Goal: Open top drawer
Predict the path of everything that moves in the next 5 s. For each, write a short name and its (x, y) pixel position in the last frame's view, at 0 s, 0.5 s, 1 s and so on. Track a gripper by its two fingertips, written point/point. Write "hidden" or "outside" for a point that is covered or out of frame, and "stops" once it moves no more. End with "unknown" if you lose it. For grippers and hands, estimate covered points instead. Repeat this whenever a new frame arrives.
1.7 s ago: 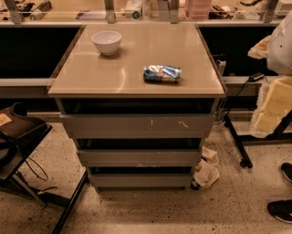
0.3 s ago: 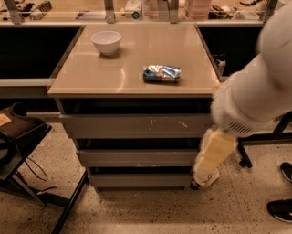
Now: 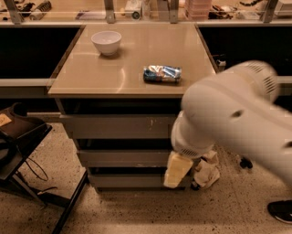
robot gripper: (169, 186)/(185, 112) (170, 187)/(188, 117) (169, 179)/(189, 113) (166, 167)/(188, 106) (162, 156)/(188, 99) (154, 159)/(179, 107) (153, 158)/(178, 108) (151, 159)/(176, 111) (149, 155)/(173, 108) (147, 151)/(169, 105) (146, 143)/(168, 101)

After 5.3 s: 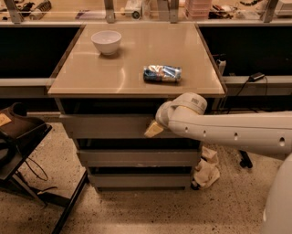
gray top drawer: (138, 118) (138, 118) (138, 117) (138, 119) (137, 122) (137, 124) (137, 128) (137, 126) stops
robot gripper: (146, 135)/(167, 98) (147, 132)/(164, 107) (148, 130)/(162, 111) (150, 132)/(163, 112) (154, 134)/(164, 118) (157, 138)/(166, 121) (164, 141)/(171, 127) (167, 140)/(171, 129) (170, 140)/(172, 131) (169, 141)/(172, 130) (164, 148)/(180, 118)

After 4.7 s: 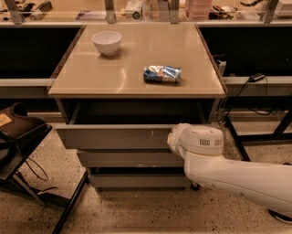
robot gripper: (168, 142)/(173, 128) (161, 152)/(184, 113) (155, 151)/(181, 106) (150, 147)/(174, 104) (150, 147)/(173, 104) (149, 150)/(171, 106) (151, 147)/(168, 110) (152, 144)/(166, 113) (152, 144)/(166, 114) (152, 147)/(165, 117) (152, 149)/(165, 119)

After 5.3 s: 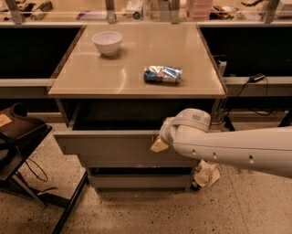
gray top drawer: (137, 127) (137, 127) (137, 128) (137, 129) (137, 131) (137, 132) (137, 133) (137, 133) (137, 134) stops
robot gripper: (152, 149)/(165, 119) (152, 149)/(165, 119) (152, 152)/(166, 121) (151, 154)/(166, 123) (151, 159)/(167, 127) (151, 161)/(166, 128) (151, 161)/(166, 129) (151, 163)/(165, 131) (152, 166)/(166, 134) stops

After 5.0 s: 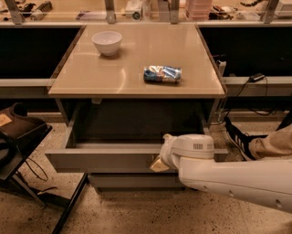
gray top drawer: (137, 136) (137, 138) (137, 138) (137, 139) (137, 140) (137, 140) (137, 141) (137, 142) stops
robot gripper: (151, 168)/(165, 136) (151, 171)/(166, 138) (152, 173)/(166, 140) (152, 175)/(166, 141) (152, 176)/(166, 143) (152, 177)/(166, 144) (152, 179)/(166, 145) (152, 180)/(167, 146) (152, 181)/(167, 147) (153, 182)/(167, 148) (153, 184)/(167, 149)

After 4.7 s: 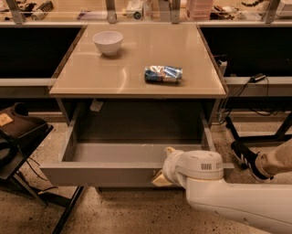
robot gripper: (153, 183)/(167, 149) (153, 184)/(167, 150) (152, 185)/(167, 151) (153, 186)/(167, 151) (153, 187)/(167, 152) (152, 189)/(167, 153) (152, 190)/(167, 154) (152, 190)/(167, 155) (152, 192)/(167, 157) stops

